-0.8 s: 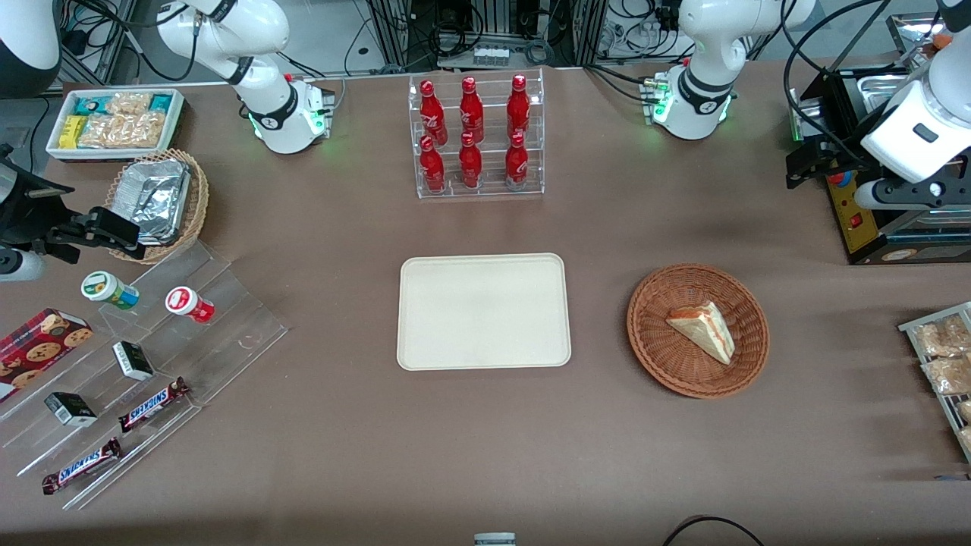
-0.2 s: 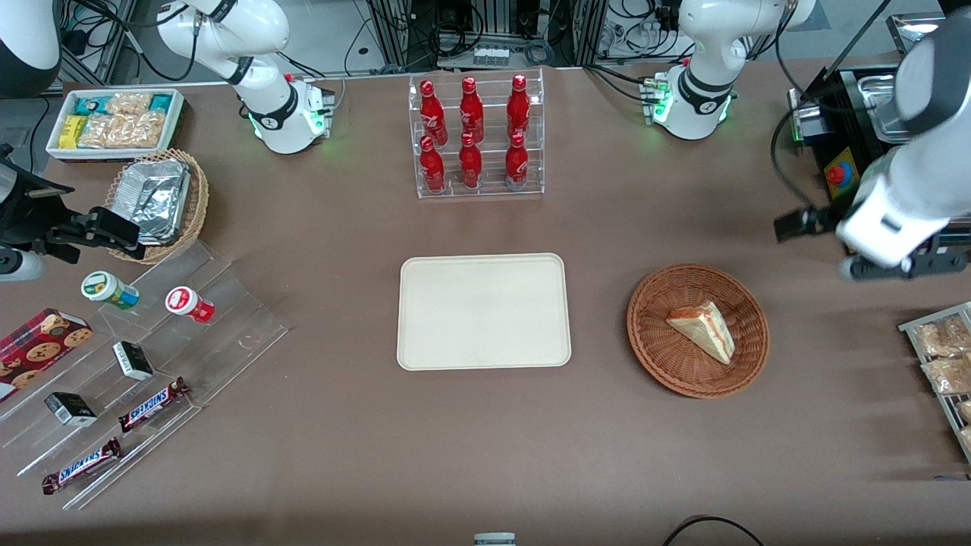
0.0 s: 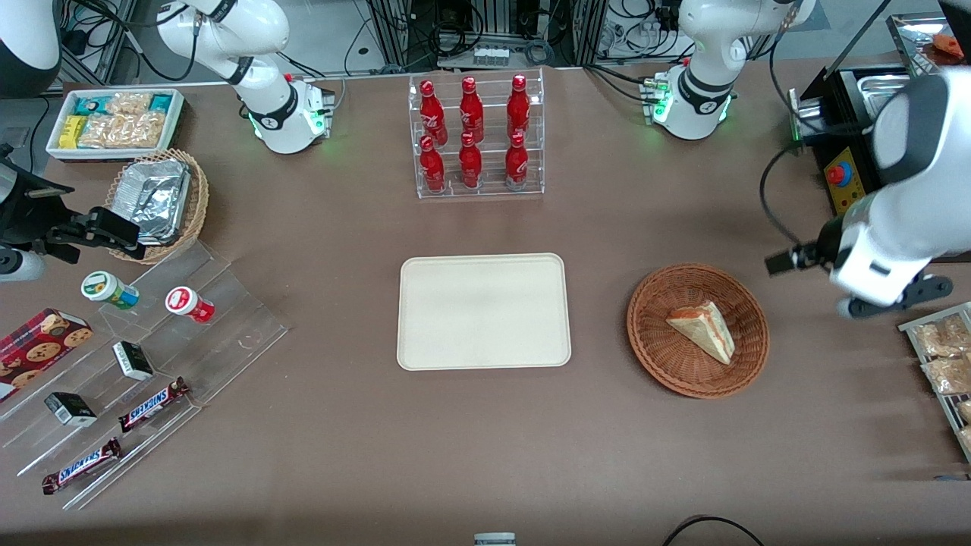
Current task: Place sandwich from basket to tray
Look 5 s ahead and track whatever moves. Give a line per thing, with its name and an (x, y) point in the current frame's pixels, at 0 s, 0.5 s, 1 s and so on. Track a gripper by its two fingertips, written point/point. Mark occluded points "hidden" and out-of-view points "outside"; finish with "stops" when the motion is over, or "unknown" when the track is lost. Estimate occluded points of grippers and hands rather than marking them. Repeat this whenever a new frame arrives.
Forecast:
triangular sandwich: (704, 331) (704, 331) (704, 331) (704, 331) (704, 331) (694, 331) (676, 331) (659, 332) (599, 324) (523, 313) (483, 306)
gripper: (773, 267)/(826, 252) (753, 325)/(789, 294) (729, 340)/(759, 307) (697, 348)/(724, 315) (694, 340)/(721, 308) (694, 330)/(716, 305) (705, 321)/(712, 312) (688, 316)/(693, 311) (561, 289)/(567, 287) (488, 290)/(495, 290) (481, 286)/(488, 285)

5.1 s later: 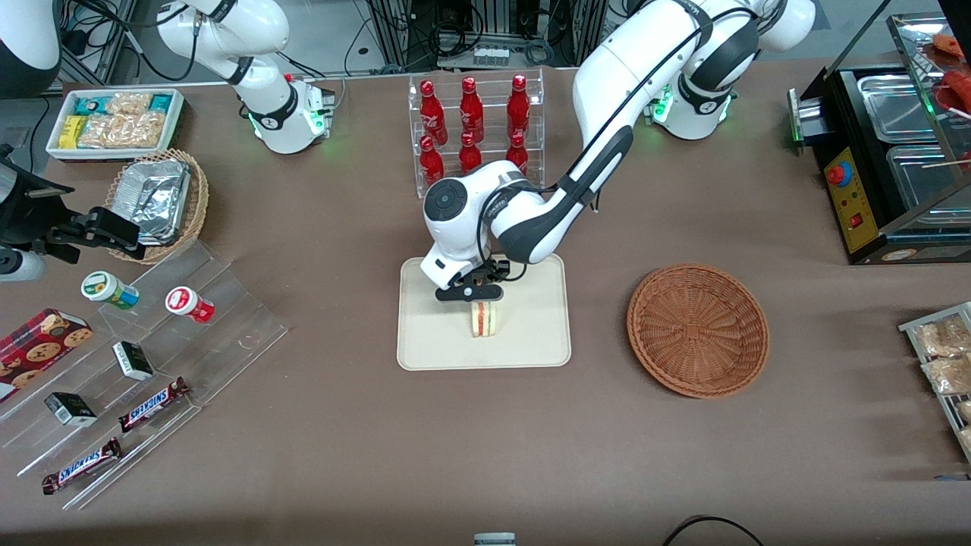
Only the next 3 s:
gripper: (478, 286)/(490, 285) (471, 289)/(512, 284) (537, 293)/(587, 276) (666, 263)/(723, 243) (787, 218)/(852, 210) (814, 192)/(879, 189) (835, 189)/(900, 184)

